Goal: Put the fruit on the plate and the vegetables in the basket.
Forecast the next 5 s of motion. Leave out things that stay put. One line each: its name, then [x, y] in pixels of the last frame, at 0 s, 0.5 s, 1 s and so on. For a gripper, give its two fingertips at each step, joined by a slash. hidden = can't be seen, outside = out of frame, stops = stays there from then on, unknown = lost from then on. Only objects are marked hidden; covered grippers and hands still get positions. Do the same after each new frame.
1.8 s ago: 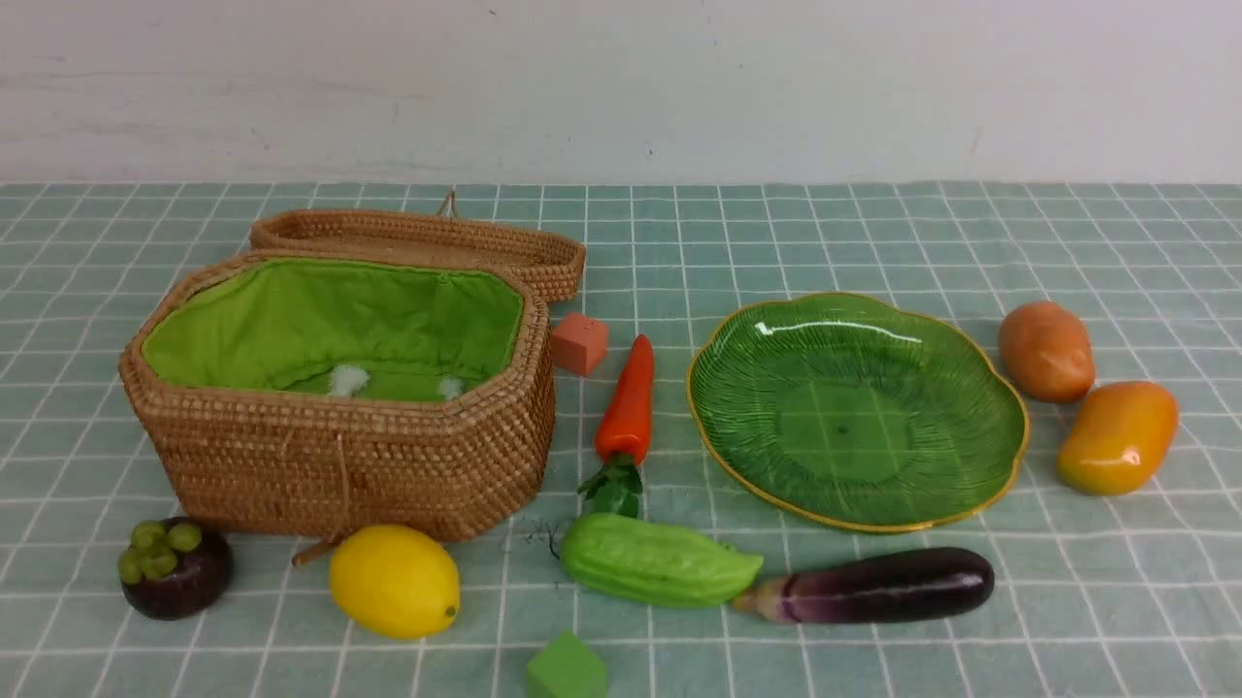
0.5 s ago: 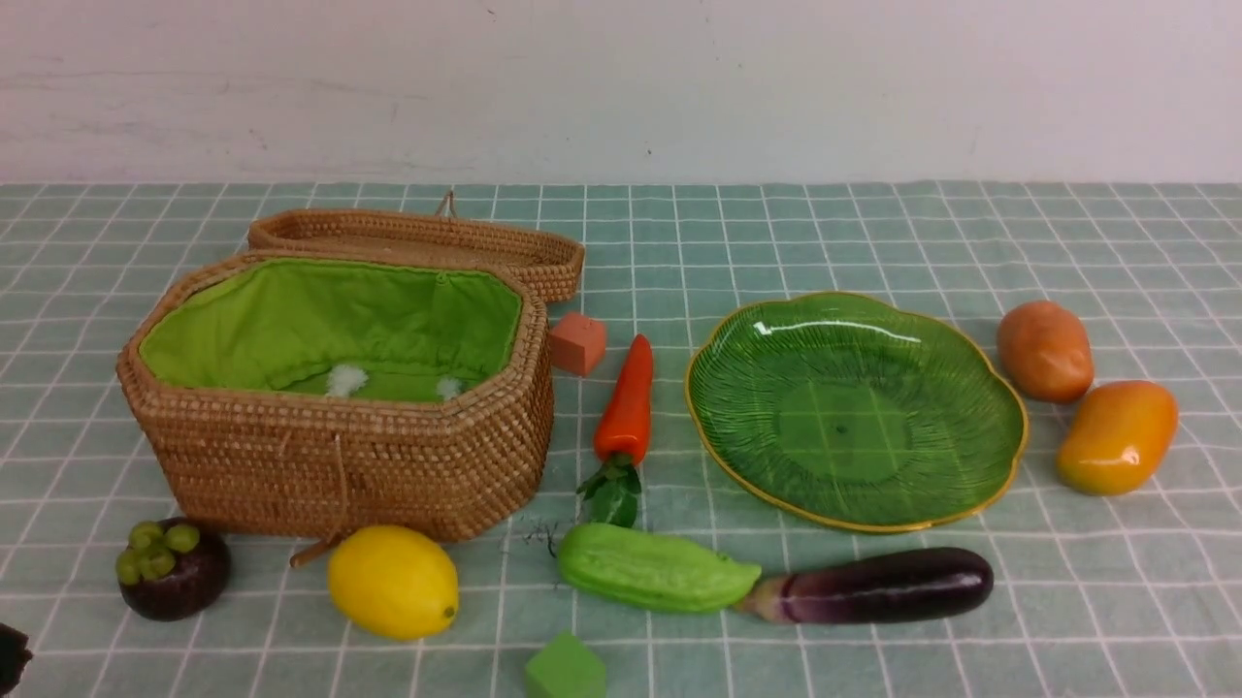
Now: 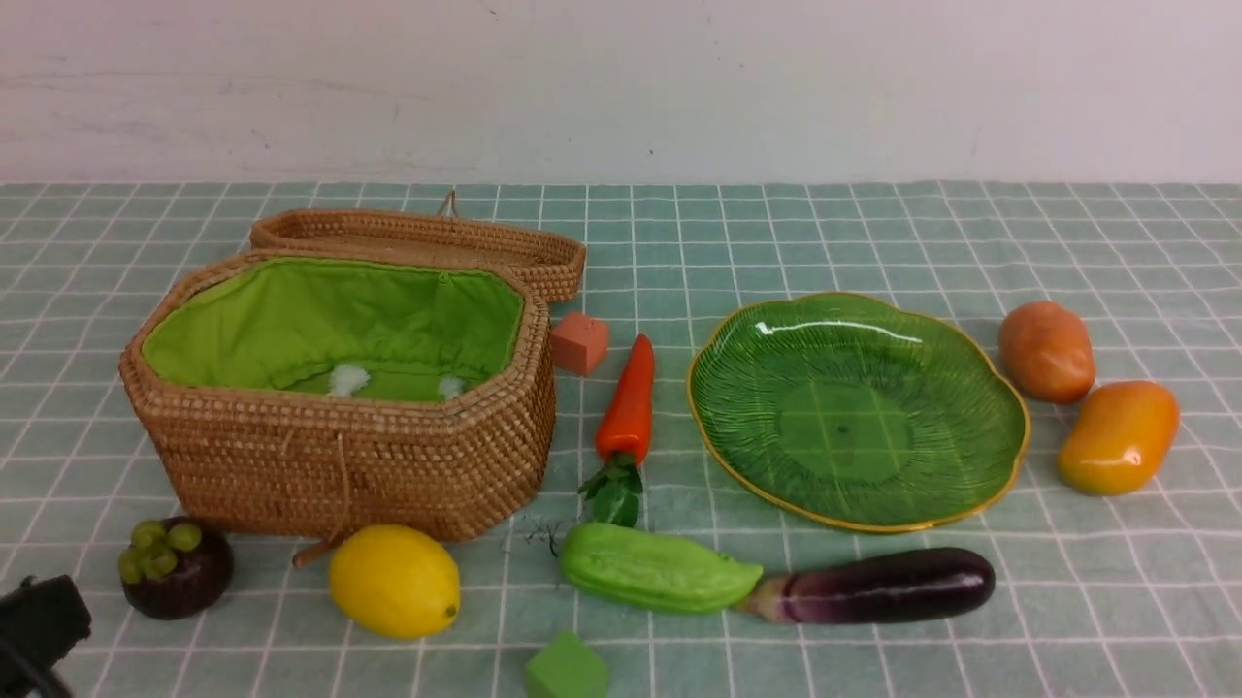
robot's left gripper: [56, 603]/[56, 603] [113, 629]/[113, 629] [105, 598]/[105, 598] [90, 582]/[122, 581] [60, 520]/[177, 534] [78, 547]/[183, 562] [101, 563]/[202, 571] [115, 559]/[215, 566] [141, 547]/[235, 558] [155, 575]/[245, 585] [160, 582]/[241, 592]
robot's right gripper: outside outside outside outside outside outside/[1234, 683] outside/[1234, 692] outside/[1234, 695] outside/[1234, 694] outside outside

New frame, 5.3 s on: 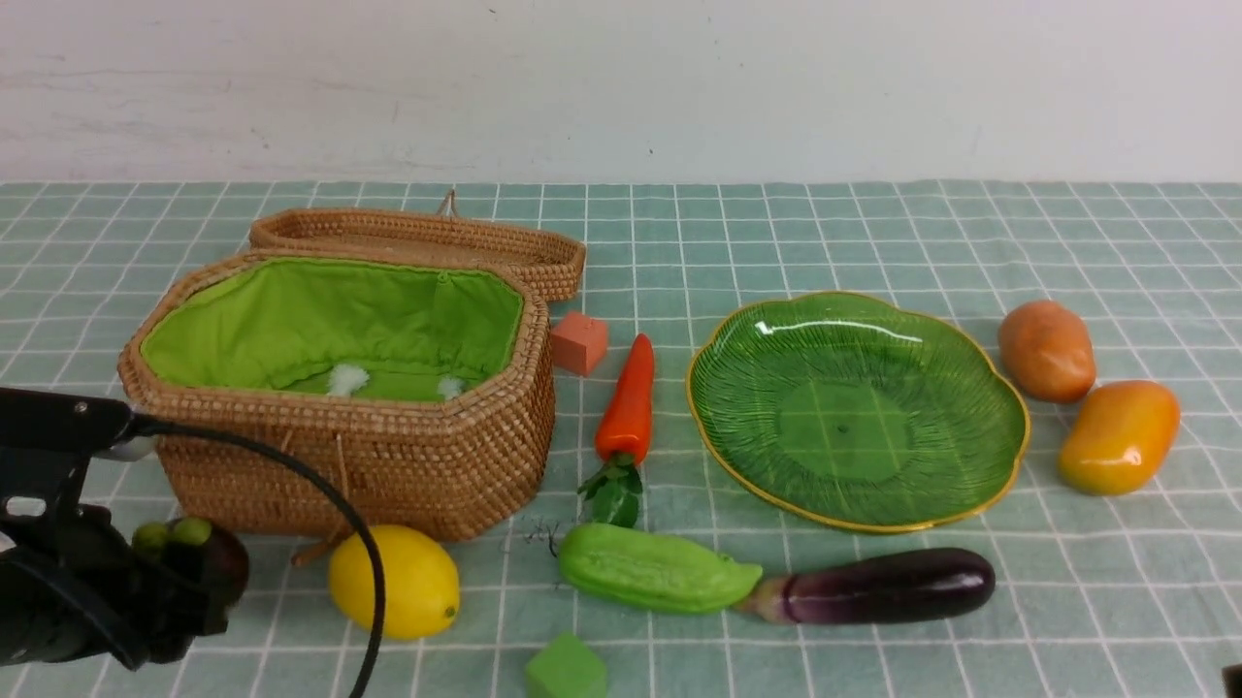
purple mangosteen: [192, 568] [171, 461] [421, 332] [619, 362] [803, 430] [803, 450] stops
robot's left gripper: [139, 586]/[226, 598] [95, 495]/[190, 517] [307, 307]/[377, 350] [757, 356]/[817, 399] [777, 387]/[846, 435] [711, 316]/[738, 328] [441, 497]/[441, 498] [412, 611]/[416, 634] [416, 500]/[401, 625] [396, 508]/[397, 618] [398, 534]/[388, 647]
robot's right gripper: outside [1222, 443]/[1224, 419] outside outside outside outside outside outside outside outside outside

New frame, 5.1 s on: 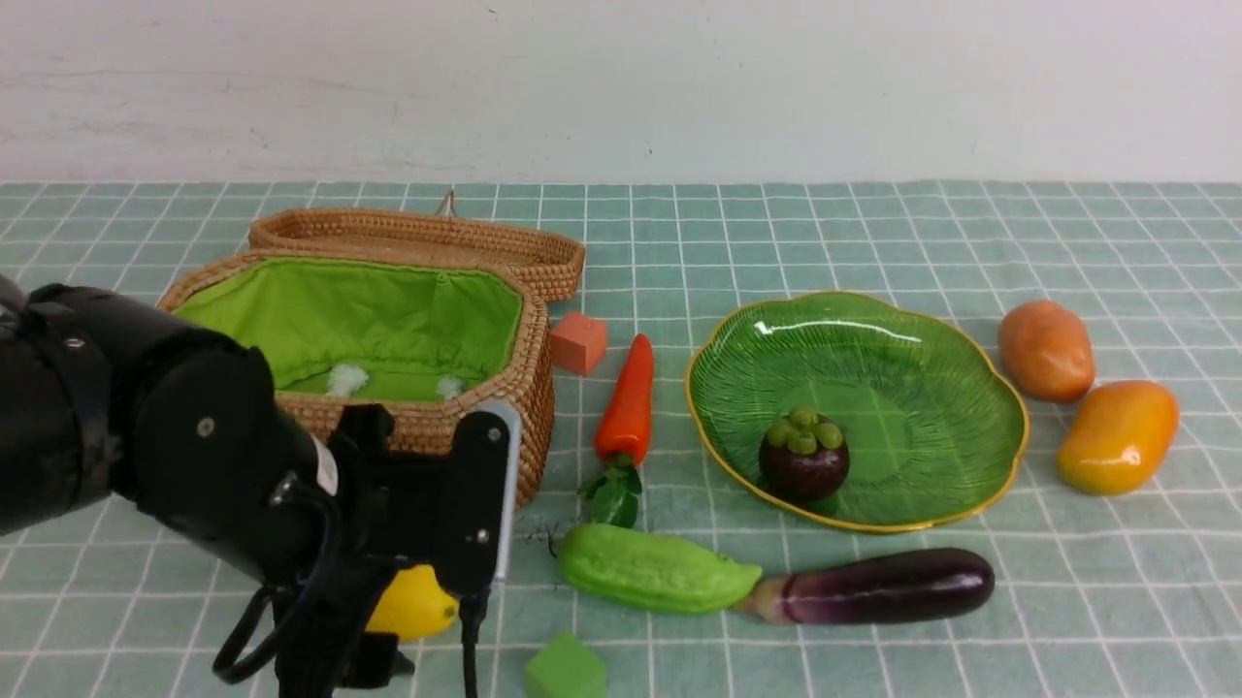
yellow lemon: [394, 580] [394, 581] [395, 587] [397, 597] [397, 611] [394, 641] [390, 671] [610, 496] [782, 374] [796, 359] [806, 348]
robot's left gripper: [417, 550]/[399, 662] [426, 551]/[395, 655] [421, 530]/[385, 629] [430, 539]/[401, 637] [425, 586]/[398, 681] [426, 599]/outside [426, 631]/outside [551, 476]/[586, 568] [788, 320]/[849, 373] [793, 316]/[864, 379] [713, 341]/[728, 362]

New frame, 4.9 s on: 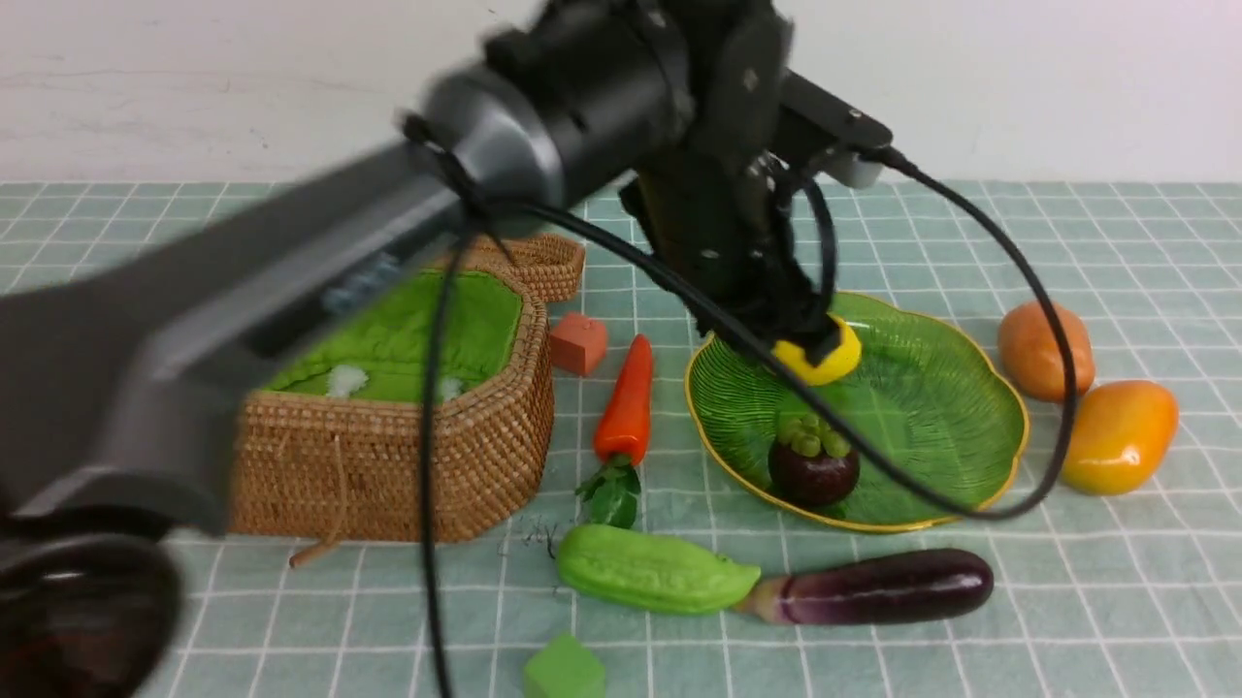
green bitter gourd: [658, 568] [658, 568] [658, 556] [610, 453] [367, 289] [385, 365] [388, 380] [388, 380] hidden hidden hidden
orange carrot with green leaves: [621, 432] hidden [621, 432] [621, 432] [621, 432] [621, 432] [621, 432] [621, 432] [621, 432] [616, 367] [602, 203]
robot's left gripper: [726, 316]/[765, 350] [657, 536]/[657, 593] [693, 564]/[686, 629] [700, 417]/[699, 497] [381, 250]/[398, 317] [338, 258]/[395, 338] [671, 446]/[681, 451] [620, 407]/[686, 438] [616, 407]/[676, 438] [610, 424]/[658, 448] [617, 211]/[677, 242]

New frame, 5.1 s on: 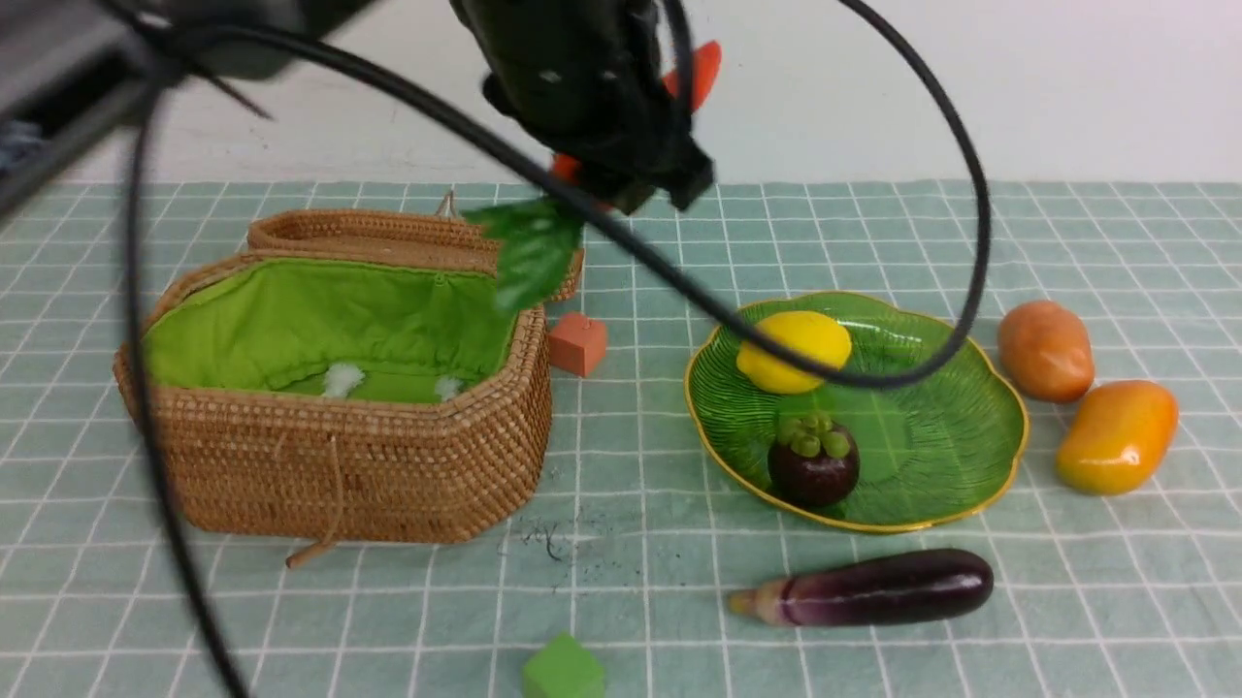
orange carrot with green leaves: [600, 171] [397, 254] [345, 357] [355, 380] stops
purple eggplant: [867, 588] [867, 588] [867, 588] [867, 588] [867, 588] [867, 588] [867, 588] [867, 593] [666, 374] [464, 155] [434, 229]
robot's left gripper: [560, 137]/[614, 187] [276, 264]/[284, 326] [274, 243]/[306, 333] [349, 195]/[349, 195] [195, 644]/[195, 644] outside [158, 687]/[158, 687] outside [196, 639]/[196, 639] [128, 458]/[128, 459] [102, 416]/[102, 416]
robot's right gripper: outside outside outside [1217, 527]/[1240, 497] [910, 629]/[920, 599] [799, 626]/[801, 580] [814, 633]/[806, 567] [816, 643]/[811, 596] [761, 580]/[775, 540] [377, 145]/[407, 103] [286, 258]/[318, 207]

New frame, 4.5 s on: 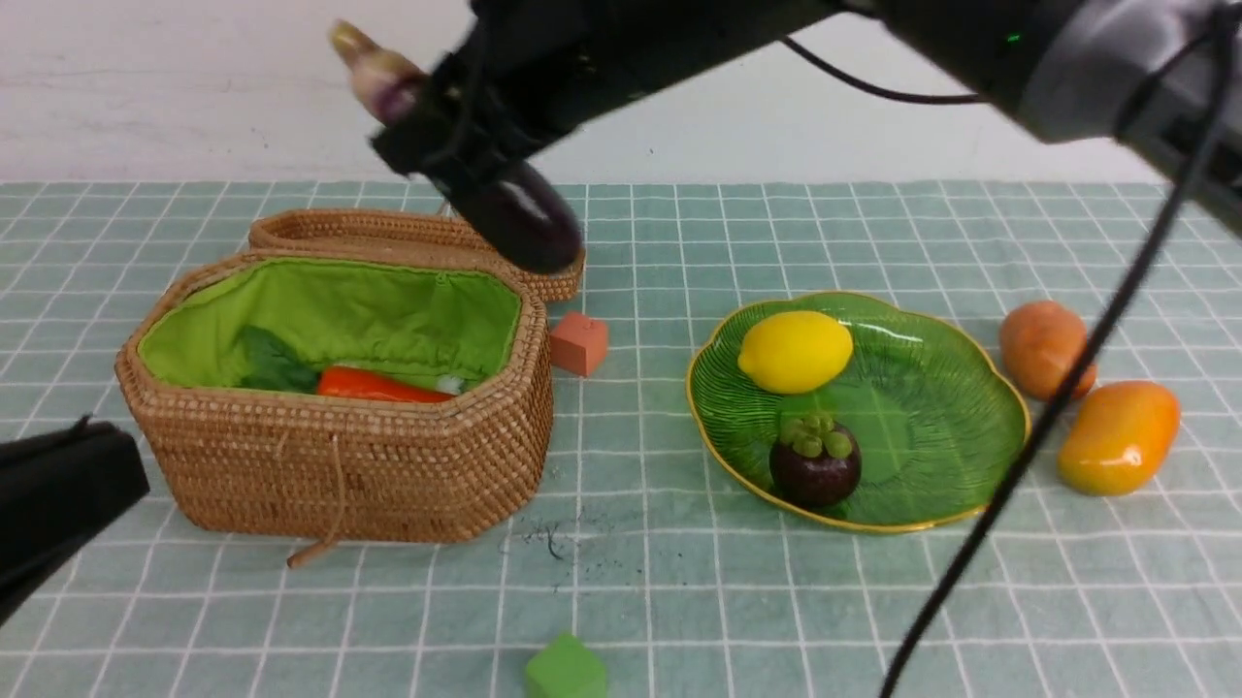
purple eggplant: [464, 155] [434, 229] [404, 303] [380, 363] stops
orange-yellow mango: [1120, 436] [1120, 436] [1120, 436] [1120, 436] [1120, 436] [1116, 434] [1111, 436] [1152, 413] [1046, 390] [922, 399] [896, 416]
robot's left gripper: [128, 458]/[128, 459] [102, 416]/[102, 416] [166, 537]/[166, 537] [204, 655]/[204, 655] [198, 633]/[199, 633] [198, 632]/[199, 634] [204, 654]/[204, 655] [201, 642]/[202, 643] [178, 557]/[179, 558] [179, 561]/[180, 562] [152, 479]/[153, 480]
robot's right gripper: [377, 145]/[407, 103] [286, 258]/[318, 207] [540, 176]/[591, 119] [1112, 184]/[1121, 182] [1106, 405]/[1212, 436] [1071, 426]/[1156, 454] [1052, 443]/[1133, 464] [1103, 464]/[1191, 478] [926, 359]/[1002, 367] [884, 401]/[965, 408] [1006, 300]/[1090, 311]

